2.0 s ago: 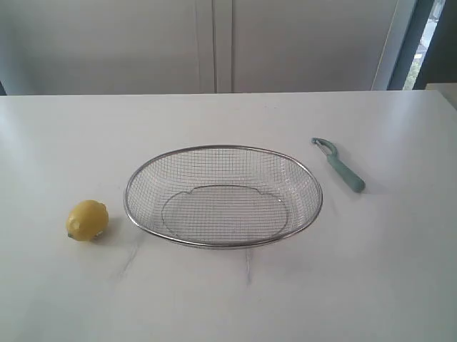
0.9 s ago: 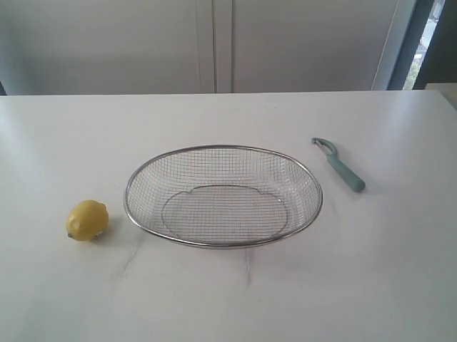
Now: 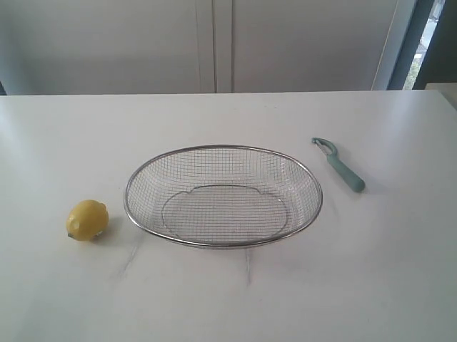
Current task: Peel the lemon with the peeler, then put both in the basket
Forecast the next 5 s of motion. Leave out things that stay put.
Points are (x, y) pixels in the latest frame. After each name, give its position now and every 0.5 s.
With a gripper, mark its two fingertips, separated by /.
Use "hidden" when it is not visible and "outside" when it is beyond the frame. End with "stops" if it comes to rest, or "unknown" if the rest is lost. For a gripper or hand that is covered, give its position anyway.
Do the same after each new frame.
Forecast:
robot's right gripper: outside outside outside outside (456, 85)/outside (409, 107)/(409, 107) (344, 140)/(344, 140) (369, 169)/(369, 169) (357, 154)/(357, 154) (350, 155)/(362, 153) (335, 171)/(356, 164)

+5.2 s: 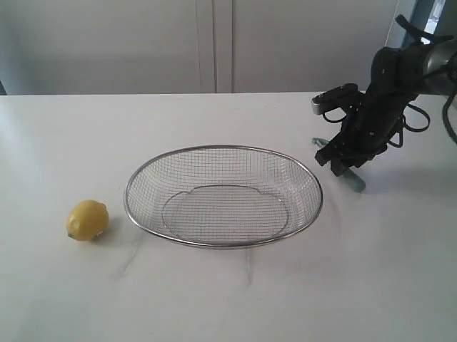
teal peeler: (340, 165) (340, 165) (340, 165) (338, 166) (336, 164) (335, 152) (334, 140) (343, 129) (349, 111) (354, 122) (362, 140)
robot's right gripper: (334, 175)/(354, 166) (332, 180)/(352, 171) (332, 180)/(351, 171) (332, 180)/(351, 171) (336, 182)/(347, 177) (358, 151)/(371, 145) (332, 146)/(347, 145) (341, 138)/(357, 137) (343, 124)/(359, 123) (341, 127)/(358, 126) (354, 158)/(371, 156)

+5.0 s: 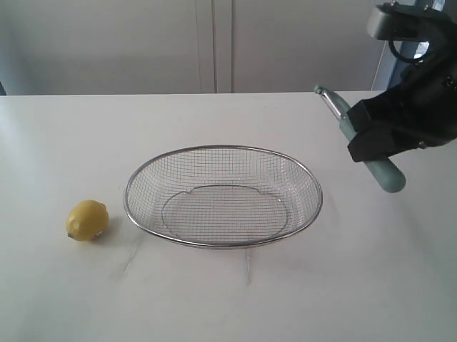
robot's left gripper: outside outside outside outside outside outside (51, 150)/(53, 151) (55, 181)/(58, 182) (49, 181)/(96, 201) (62, 194)/(108, 213) (71, 205)/(111, 227)

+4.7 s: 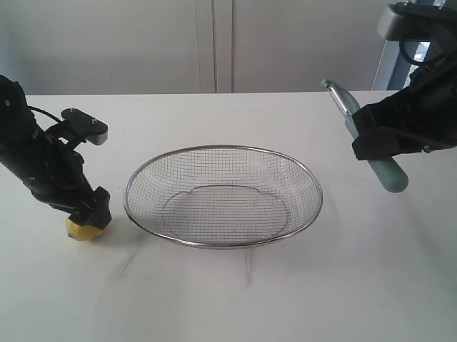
yellow lemon: (87, 220) (87, 220) (87, 220) (87, 220) (88, 222) (81, 203) (77, 154) (114, 103) (138, 105) (140, 102) (136, 116)
teal peeler: (366, 136) (366, 136) (366, 136) (366, 136) (366, 136) (365, 135) (360, 131) (335, 140) (256, 175) (218, 187) (206, 172)
robot's left gripper: (67, 200)/(110, 222) (72, 201)/(113, 224) (74, 215)/(114, 238) (75, 214)/(114, 237) (80, 221)/(109, 239) (74, 203)/(103, 220) (74, 147)/(104, 169) (139, 96)/(137, 148) (158, 103)/(161, 144) (157, 101)/(165, 137) (145, 119)/(160, 150)
robot's right gripper: (357, 152)/(375, 151) (356, 153)/(375, 151) (356, 153)/(375, 151) (356, 153)/(375, 151) (356, 153)/(374, 151) (356, 153)/(374, 151) (356, 147)/(374, 145) (323, 154)/(339, 156) (247, 189)/(260, 192) (207, 205)/(222, 205) (193, 185)/(208, 187)

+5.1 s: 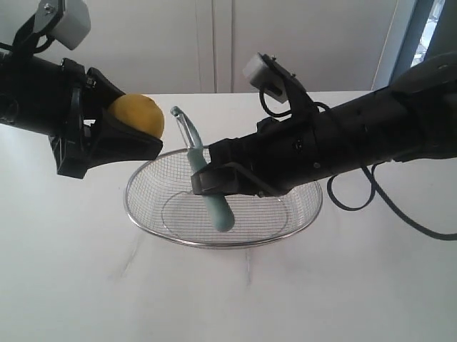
yellow lemon: (136, 119) (137, 118) (137, 121) (135, 132) (135, 134) stops
teal peeler: (204, 170) (190, 196) (176, 202) (175, 199) (177, 192) (178, 182) (178, 182) (179, 177) (184, 149) (210, 115) (273, 159)
robot's left gripper: (145, 119)/(160, 150) (147, 119)/(162, 149) (145, 122)/(160, 152) (144, 135)/(158, 165) stops
robot's right gripper: (190, 188)/(205, 190) (171, 213)/(187, 215) (160, 219)/(176, 221) (157, 213)/(173, 217) (161, 208)/(177, 211) (162, 200)/(178, 203) (162, 200)/(178, 203) (162, 200)/(178, 203) (166, 181)/(182, 184) (187, 123)/(206, 126) (269, 188)/(287, 188)

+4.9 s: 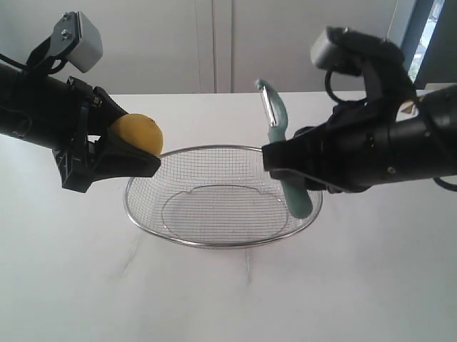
teal peeler: (286, 149) (224, 198) (187, 201) (171, 199) (165, 198) (168, 189) (173, 180) (177, 174) (195, 165) (217, 156) (240, 147)
robot's right gripper: (270, 172)/(289, 172) (212, 221)/(229, 222) (164, 218)/(181, 220) (154, 218)/(171, 221) (147, 215)/(164, 219) (147, 206)/(165, 210) (157, 193)/(175, 195) (165, 185)/(183, 187) (177, 174)/(194, 178) (175, 139)/(193, 143) (229, 162)/(248, 163)

